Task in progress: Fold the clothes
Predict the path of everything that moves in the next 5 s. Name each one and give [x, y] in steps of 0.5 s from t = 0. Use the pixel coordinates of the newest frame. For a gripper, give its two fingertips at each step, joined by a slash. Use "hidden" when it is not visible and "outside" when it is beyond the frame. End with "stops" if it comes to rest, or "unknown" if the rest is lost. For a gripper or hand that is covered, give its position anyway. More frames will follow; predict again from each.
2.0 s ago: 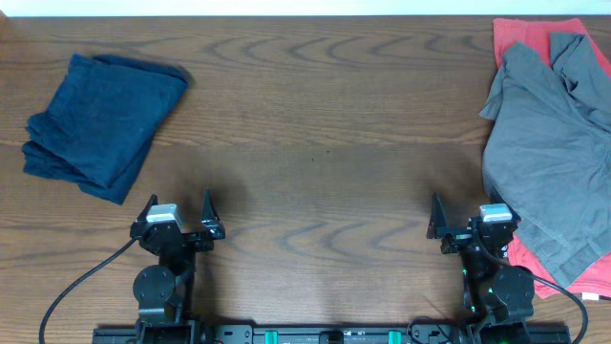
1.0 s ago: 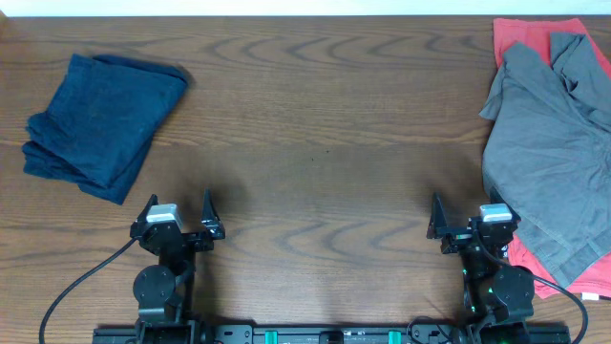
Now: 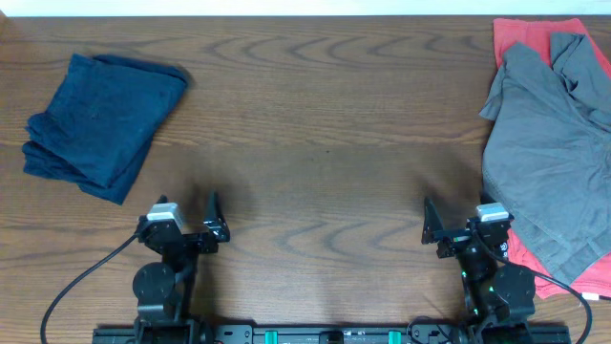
grey shorts: [558, 155] [558, 155] [558, 155] [558, 155] [558, 155] [558, 155] [557, 155] [557, 155] [545, 150] [511, 144] [464, 153]
robot's left gripper: [168, 198]/[215, 193] [176, 211]/[222, 203] [184, 241]/[229, 230] [184, 243]/[229, 230] [184, 244]/[229, 231] [184, 244]/[229, 231] [184, 244]/[229, 231] [184, 244]/[229, 231] [184, 244]/[229, 231] [184, 242]/[229, 229] [189, 224]/[230, 204]
robot's right gripper: [427, 199]/[477, 191] [426, 192]/[477, 187] [438, 167]/[488, 167] [490, 180]/[526, 189] [485, 180]/[517, 188] [495, 183]/[503, 185] [487, 180]/[507, 186] [495, 187]/[495, 187] [506, 150]/[506, 150] [404, 116]/[404, 116] [369, 115]/[420, 109]

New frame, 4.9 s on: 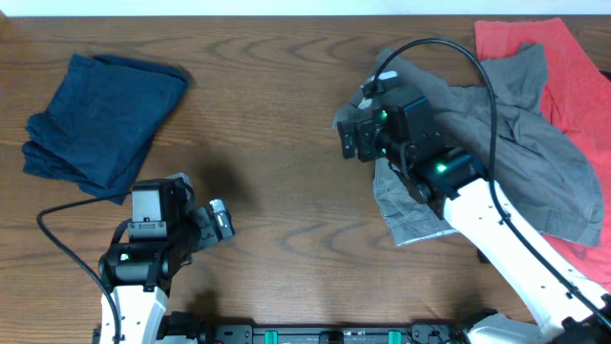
grey shorts: [464, 153] [464, 155] [464, 155] [464, 155] [464, 155] [464, 155] [464, 155] [455, 155] [402, 159] [320, 165] [304, 166]
robot's left gripper: [185, 229]/[228, 212] [237, 208]/[274, 195] [321, 200]/[356, 199] [368, 223]/[401, 219] [386, 234]/[420, 228] [385, 223]/[414, 214] [391, 223]/[401, 218] [391, 224]/[392, 224] [298, 203]/[299, 203] [190, 178]/[218, 158] [251, 221]/[284, 204]
robot's right gripper: [347, 121]/[395, 111] [472, 122]/[528, 137] [495, 143]/[548, 166] [501, 146]/[554, 171] [501, 149]/[554, 173] [501, 151]/[553, 175] [500, 151]/[553, 175] [500, 151]/[553, 176] [500, 151]/[552, 175] [492, 157]/[519, 168] [495, 140]/[495, 140]

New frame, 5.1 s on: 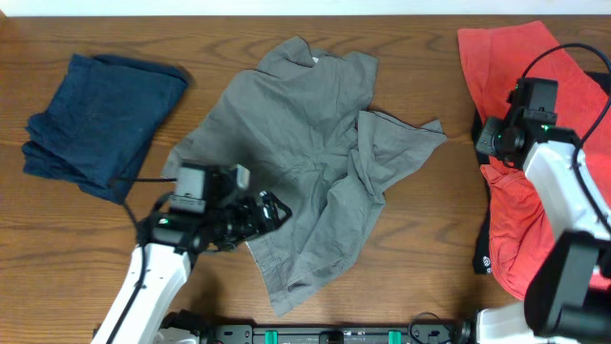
grey shorts: [304, 166] [304, 166] [304, 166] [304, 166] [304, 166] [304, 166] [325, 169] [346, 172] [350, 173] [350, 172] [350, 163]
red garment: [541, 160] [541, 160] [555, 181] [568, 203] stops
black garment with white logo: [527, 176] [527, 176] [541, 188] [556, 201] stops
robot's left gripper: [257, 228]/[291, 213] [263, 253]/[300, 239] [262, 254]/[299, 240] [261, 254]/[298, 240] [260, 257]/[297, 243] [256, 256]/[294, 242] [257, 244]/[295, 232] [257, 244]/[295, 232] [272, 201]/[307, 190] [273, 203]/[307, 190] [266, 190]/[297, 175]
robot's right gripper: [496, 141]/[496, 141] [493, 132]/[493, 132] [525, 126]/[525, 126] outside [574, 118]/[591, 137] [443, 127]/[464, 135] [417, 151]/[419, 151] [503, 171]/[526, 186] [451, 136]/[482, 138] [434, 148]/[451, 148] [513, 178]/[515, 179]

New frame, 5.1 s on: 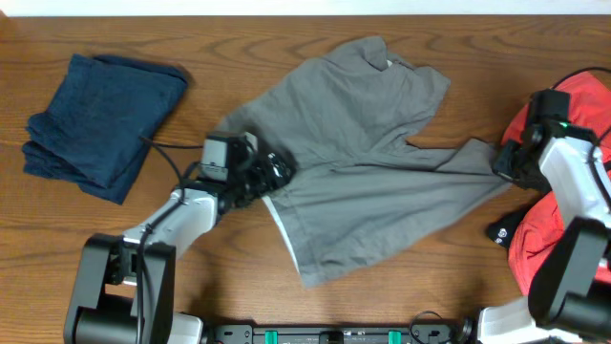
grey shorts: [350, 161] [332, 158] [325, 157] stops
robot's left gripper: [261, 184]/[291, 168] [213, 163]/[239, 139] [218, 248]/[250, 219] [225, 285]/[262, 260] [255, 276]/[287, 251] [255, 288]/[269, 273] [254, 279]/[264, 268] [255, 283]/[271, 265] [260, 285]/[277, 267] [260, 281]/[272, 259] [266, 288]/[278, 263]
robot's right gripper: [513, 174]/[514, 175] [471, 194]/[473, 195] [464, 187]/[479, 194] [480, 195]/[498, 204] [487, 197]/[506, 207] [487, 202]/[506, 211] [478, 210]/[501, 224] [458, 213]/[478, 227] stops

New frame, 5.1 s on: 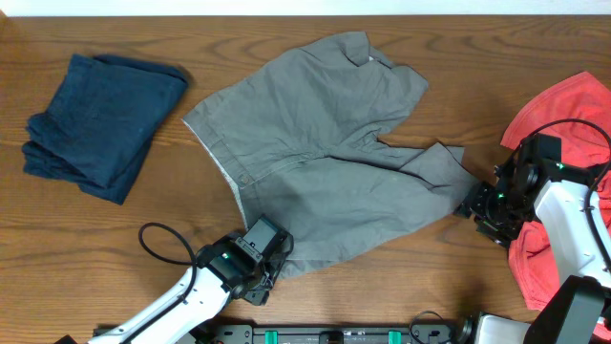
grey shorts: [325, 158] [321, 161] [315, 164] [311, 169] [311, 169] [320, 161] [342, 159] [346, 161] [325, 168] stops
robot's left gripper: [266, 285]/[275, 263] [252, 276]/[252, 275] [232, 268]/[233, 267] [228, 275]/[228, 274] [229, 275]/[229, 275] [232, 240]/[233, 239] [233, 238]/[234, 238] [216, 235]/[216, 234] [209, 222]/[209, 221] [200, 235]/[220, 204] [189, 236]/[217, 196]
robot's right gripper: [456, 213]/[477, 227] [455, 224]/[476, 239] [442, 230]/[470, 253] [431, 235]/[453, 260] [438, 237]/[438, 237] [476, 184]/[476, 184] [530, 136]/[530, 136] [454, 75]/[454, 75] [397, 74]/[397, 74] [374, 90]/[398, 88] [381, 65]/[418, 60]

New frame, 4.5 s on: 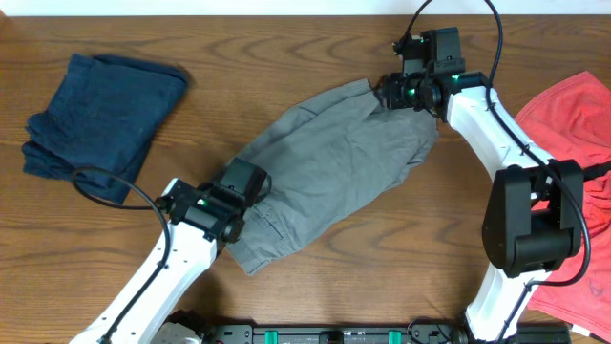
grey shorts: [326, 171] [326, 171] [325, 168] [325, 163] [330, 172] [307, 184] [306, 185] [314, 183] [320, 181] [321, 186] [325, 191]
robot's left gripper: [200, 235]/[220, 204] [189, 236]/[217, 196] [223, 245]/[250, 210] [245, 226]/[246, 225] [239, 213]/[240, 212] [231, 179]/[232, 179] [228, 184]/[229, 183] [247, 169]/[248, 168] [334, 157]/[335, 157] [355, 168]/[365, 168] [259, 110]/[300, 99]
robot's right gripper: [374, 90]/[398, 88] [381, 65]/[418, 60] [359, 98]/[396, 91] [374, 104]/[382, 102] [332, 152]/[332, 152] [276, 203]/[276, 203] [345, 142]/[347, 141] [387, 167]/[388, 167] [374, 185]/[374, 185] [368, 189]/[373, 188] [409, 134]/[421, 134]

